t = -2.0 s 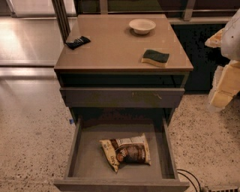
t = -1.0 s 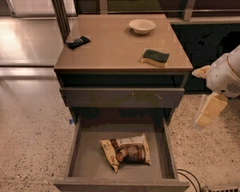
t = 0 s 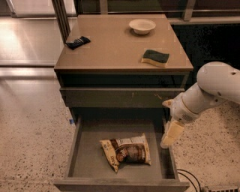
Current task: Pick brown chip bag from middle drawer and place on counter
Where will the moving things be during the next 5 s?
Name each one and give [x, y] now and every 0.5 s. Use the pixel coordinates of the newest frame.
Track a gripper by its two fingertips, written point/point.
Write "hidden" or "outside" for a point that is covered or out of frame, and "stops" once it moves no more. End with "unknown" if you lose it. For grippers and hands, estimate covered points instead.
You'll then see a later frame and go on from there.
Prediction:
robot gripper: [164, 147]/[162, 104] [162, 148]/[162, 104] [159, 151]/[160, 109] [155, 155]/[156, 116] [147, 159]/[150, 121] [143, 162]/[145, 126] [141, 163]/[142, 128] [136, 165]/[140, 130] [132, 166]/[138, 132] [130, 165]/[136, 135] [128, 165]/[134, 137]

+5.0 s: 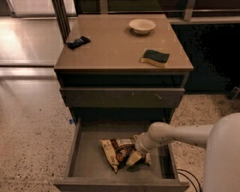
brown chip bag: [126, 152] [125, 152] [124, 153] [123, 152] [121, 150] [118, 144] [115, 133] [111, 127] [108, 121] [105, 113] [102, 102]
robot gripper: [128, 165]/[134, 137] [127, 161]/[132, 139] [127, 158]/[131, 141] [127, 155]/[129, 142] [126, 153]/[129, 139] [125, 147]/[126, 132] [122, 136]/[123, 120] [119, 130]/[120, 113] [117, 124]/[117, 107] [114, 116]/[115, 98] [113, 106]/[113, 86]

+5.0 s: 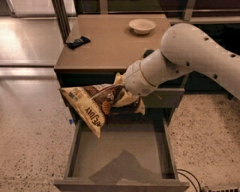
brown chip bag: [102, 102] [99, 88] [96, 71] [94, 57] [93, 46] [95, 44] [102, 40] [106, 38] [105, 39] [104, 40] [104, 42]
robot gripper: [113, 106]/[113, 86] [111, 91]/[111, 71] [108, 75]/[108, 55] [106, 62]/[106, 41] [105, 51]/[105, 30] [106, 49]/[106, 29] [111, 45]/[111, 26] [114, 42]/[115, 24] [113, 43]/[113, 26] [111, 45]/[112, 28] [110, 46]/[111, 30]

